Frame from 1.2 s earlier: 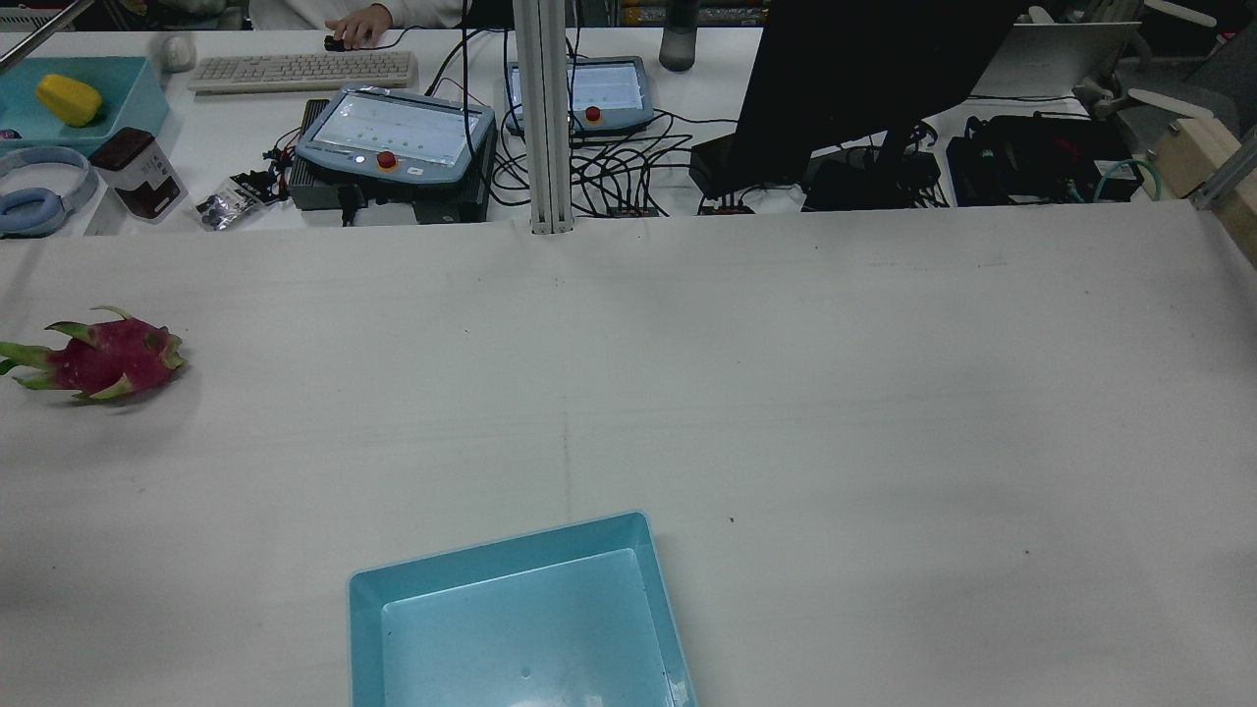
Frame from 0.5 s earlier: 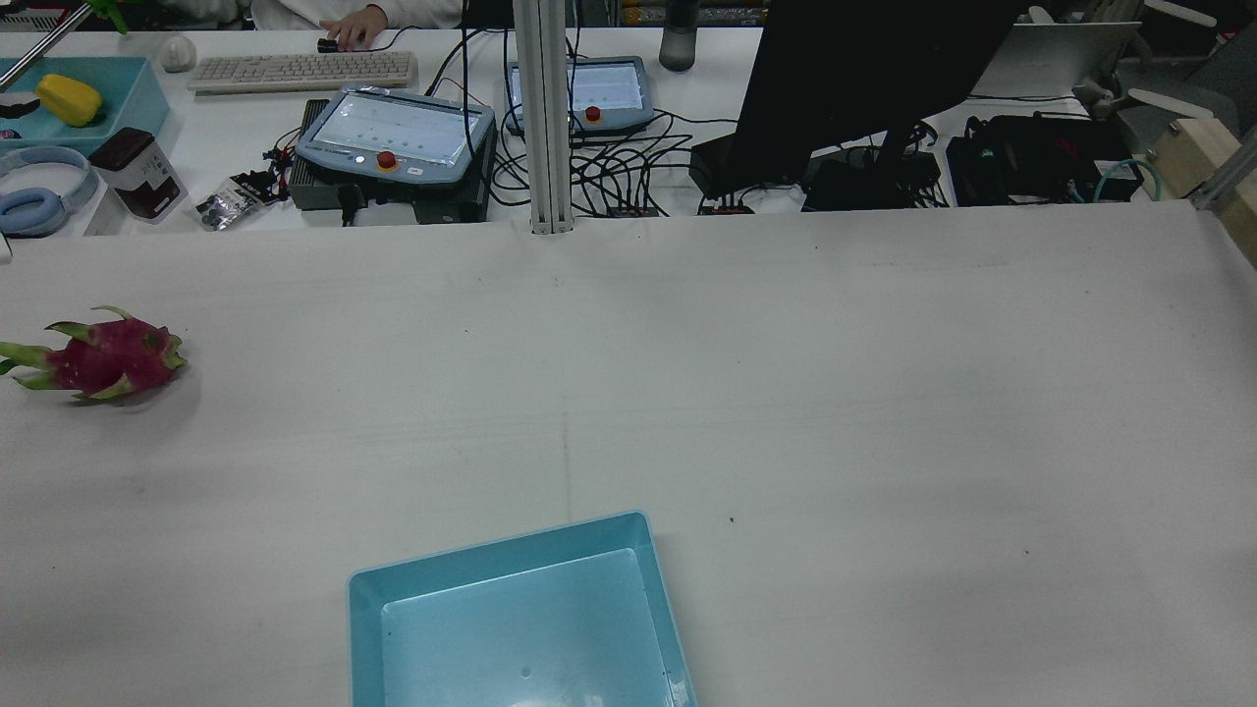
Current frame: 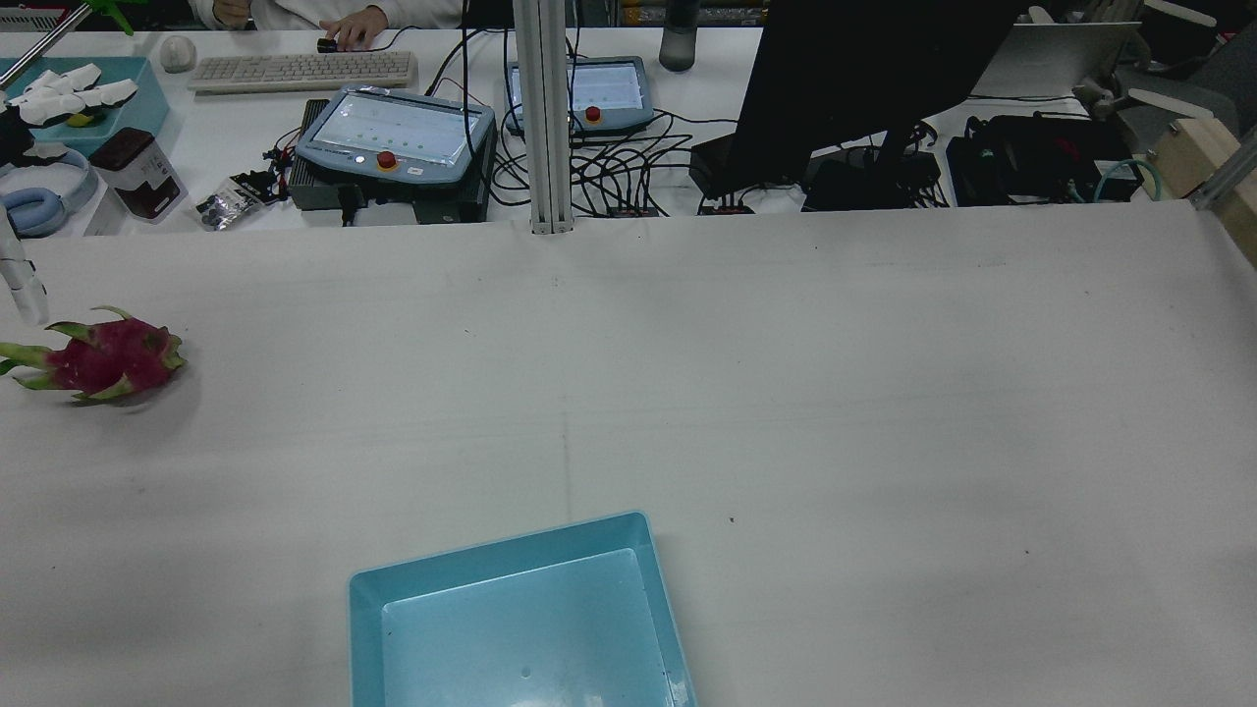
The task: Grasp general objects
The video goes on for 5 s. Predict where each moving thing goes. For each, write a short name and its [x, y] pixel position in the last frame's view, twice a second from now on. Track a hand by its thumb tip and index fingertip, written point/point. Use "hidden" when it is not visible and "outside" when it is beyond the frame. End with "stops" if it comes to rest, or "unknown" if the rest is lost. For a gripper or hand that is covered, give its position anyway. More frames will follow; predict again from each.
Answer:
white five-fingered robot hand: [39, 322]/[133, 86] [95, 364]/[144, 146] [133, 414]/[163, 208] [121, 396]/[147, 204] [109, 377]/[131, 200] [103, 381]/[127, 210] [102, 403]/[133, 230] [101, 425]/[139, 251] [97, 437]/[140, 264] [93, 440]/[132, 277] [91, 440]/[118, 299]

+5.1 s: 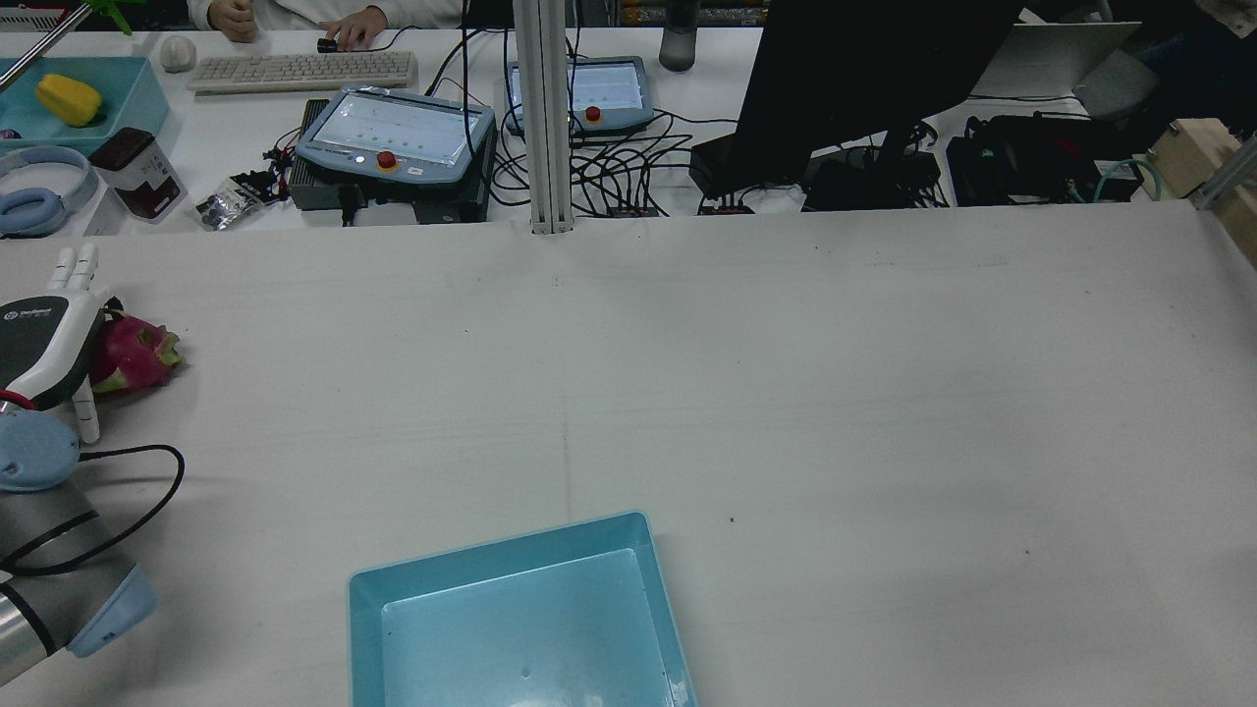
pink dragon fruit: [108, 355] [111, 349] [95, 276] [92, 180] [117, 126] [244, 195] [369, 314] [487, 438] [555, 535] [573, 583] [579, 589]
white five-fingered robot hand: [90, 440]/[116, 302] [96, 434]/[119, 302] [86, 368]/[97, 229] [82, 282]/[104, 124] [101, 235]/[172, 72] [201, 310]/[309, 157] [304, 428]/[434, 275] [403, 549]/[553, 394] [455, 644]/[618, 493] [468, 684]/[636, 544] [471, 691]/[642, 546]

